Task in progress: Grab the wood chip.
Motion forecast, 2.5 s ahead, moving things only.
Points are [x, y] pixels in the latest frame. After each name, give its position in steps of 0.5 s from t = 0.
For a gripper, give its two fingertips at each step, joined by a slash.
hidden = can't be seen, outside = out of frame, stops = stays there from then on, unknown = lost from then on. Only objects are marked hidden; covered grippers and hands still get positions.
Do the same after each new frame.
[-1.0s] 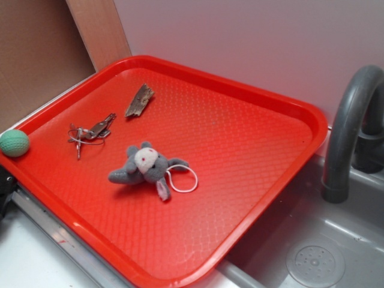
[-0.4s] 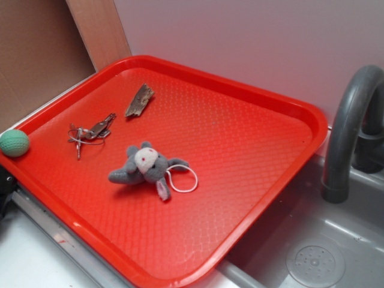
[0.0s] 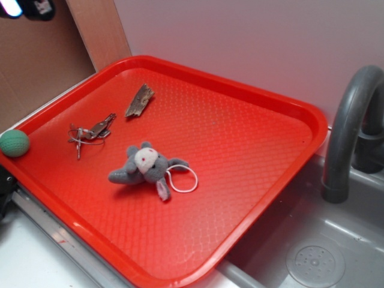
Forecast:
black robot gripper: [11, 16]/[41, 19] [61, 52]/[93, 58] [101, 86]/[133, 96] [121, 112]/[151, 125] [126, 113]/[146, 122] [82, 70]/[104, 79]

